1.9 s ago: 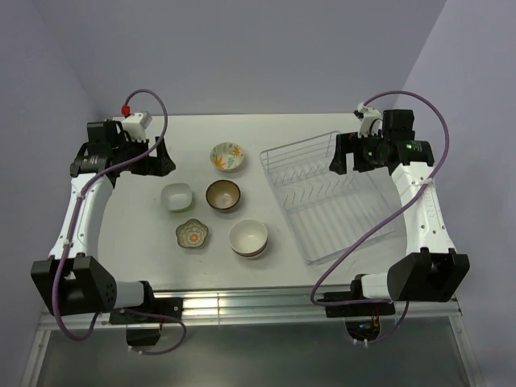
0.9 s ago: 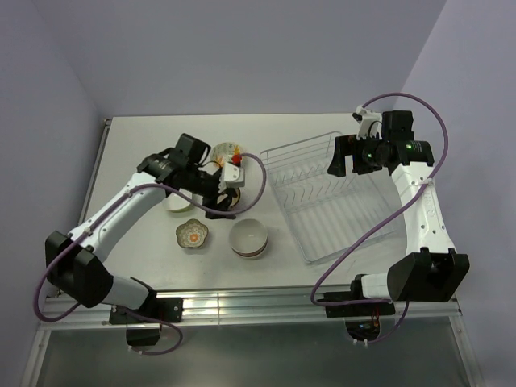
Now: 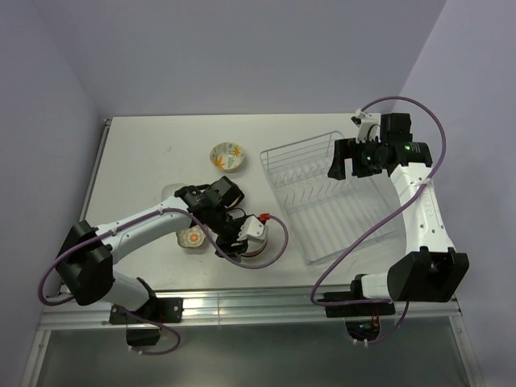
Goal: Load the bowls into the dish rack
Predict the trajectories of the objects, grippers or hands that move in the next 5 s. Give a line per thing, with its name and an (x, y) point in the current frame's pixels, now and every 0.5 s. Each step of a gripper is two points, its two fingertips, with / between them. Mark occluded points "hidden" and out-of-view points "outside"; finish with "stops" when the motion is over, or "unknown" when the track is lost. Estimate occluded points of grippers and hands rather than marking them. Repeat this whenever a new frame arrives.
red bowl with white interior: (248, 238) (248, 238) (248, 238) (249, 235) (251, 226) (257, 216) (260, 210) (262, 217) (261, 220) stops
robot's left gripper: (246, 244)/(241, 261) (249, 247)/(245, 260) (247, 253)/(245, 258) (247, 253)/(246, 256) (249, 242)/(248, 245) (258, 230)/(258, 233) (260, 218)/(260, 219) (262, 223)/(261, 224) (264, 225)/(264, 226) (260, 227)/(259, 227) (260, 226)/(260, 227)
robot's right gripper: (329, 174)/(353, 171) (329, 174)/(353, 171) (330, 174)/(354, 171) (329, 174)/(353, 171) (326, 172)/(350, 169) (323, 164)/(343, 151) (320, 205)/(329, 170) (295, 229)/(284, 193) (286, 243)/(272, 209) (279, 243)/(271, 209) (274, 245)/(265, 211)

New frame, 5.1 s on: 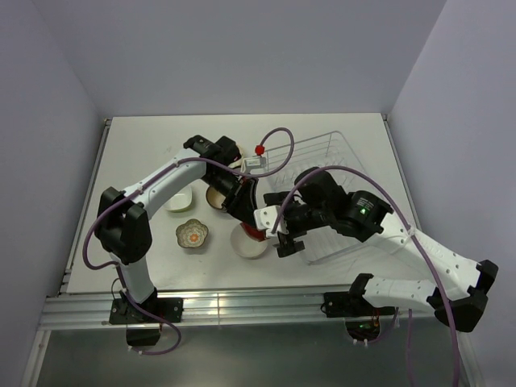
red bowl with white interior: (259, 222) (259, 222) (259, 222) (260, 222) (260, 223) (265, 226) (276, 225) (301, 207) (312, 206) (315, 225) (317, 233)
robot's left gripper: (260, 226)/(260, 227) (261, 226)/(260, 227) (261, 226)/(260, 227) (261, 226)/(260, 227) (261, 227)/(261, 227) (263, 225)/(260, 228) (264, 207)/(260, 212) (251, 166)/(252, 178) (251, 172)/(252, 188) (256, 178)/(257, 194) (258, 183)/(259, 198)
robot's right gripper: (273, 244)/(265, 211) (270, 240)/(265, 207) (269, 239)/(265, 206) (269, 237)/(265, 211) (270, 238)/(265, 212) (276, 246)/(269, 220) (285, 240)/(279, 214) (310, 218)/(308, 194) (317, 213)/(315, 192) (320, 231)/(318, 213) (321, 238)/(318, 222)

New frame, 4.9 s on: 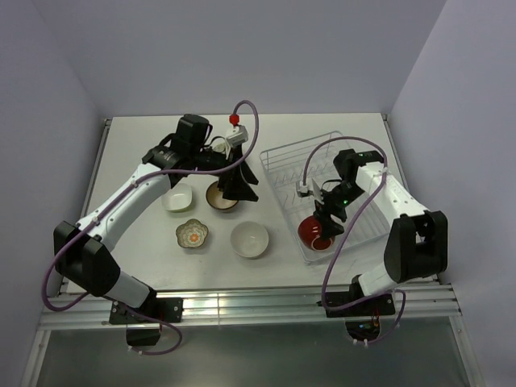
robot's right gripper: (321, 239)/(318, 222) (318, 235)/(316, 220) (317, 234)/(317, 217) (314, 242)/(315, 226) (306, 232)/(311, 215) (319, 204)/(320, 200) (334, 215)/(334, 215) (328, 221)/(329, 221) (323, 224)/(324, 223) (333, 226)/(334, 224) (332, 236)/(333, 232)

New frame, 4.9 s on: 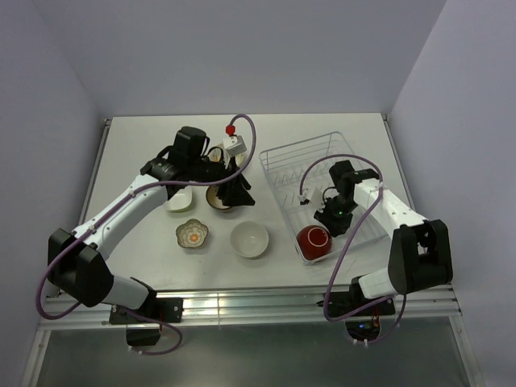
round white bowl: (249, 240) (249, 240) (249, 240) (249, 240) (249, 240) (249, 240) (252, 237) (250, 226) (250, 212) (251, 207) (252, 206)
robot's left gripper: (250, 188)/(255, 202) (250, 189)/(255, 203) (246, 193)/(250, 209) (234, 215)/(233, 235) (242, 243)/(234, 262) (245, 250)/(239, 261) (247, 254)/(246, 255) (248, 246)/(248, 248) (251, 229)/(250, 230) (254, 221)/(254, 223) (256, 221)/(256, 222)
robot's right gripper: (333, 236)/(334, 232) (331, 240)/(333, 230) (332, 236)/(335, 225) (338, 202)/(347, 185) (334, 196)/(347, 179) (332, 195)/(346, 179) (331, 197)/(344, 179) (325, 191)/(339, 176) (287, 200)/(299, 190) (269, 201)/(280, 194) (260, 200)/(272, 198)

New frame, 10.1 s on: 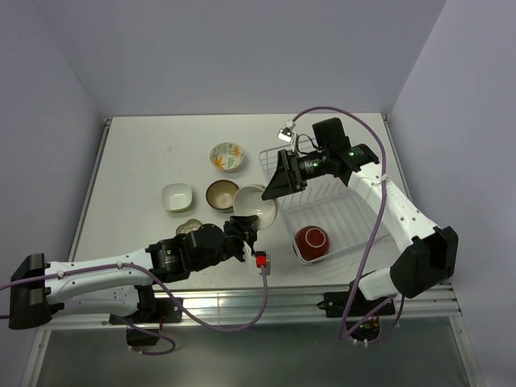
round white bowl: (256, 207) (260, 205) (274, 185) (294, 166) (305, 165) (301, 159) (287, 163) (285, 170) stops
robot's left gripper: (258, 217)/(258, 227) (257, 213)/(258, 230) (257, 207)/(258, 236) (259, 195)/(265, 227) (251, 176)/(265, 207) (235, 163)/(255, 190) (227, 159)/(249, 184) (214, 152)/(239, 173) (206, 152)/(231, 169) (202, 151)/(228, 168) (199, 152)/(224, 168)
robot's right gripper: (262, 197)/(269, 196) (265, 195)/(274, 193) (277, 177)/(287, 175) (294, 160)/(307, 155) (303, 162)/(316, 152) (298, 162)/(309, 145) (286, 174)/(291, 154) (286, 181)/(288, 160) (287, 182)/(287, 160) (288, 184)/(287, 160) (289, 183)/(286, 156)

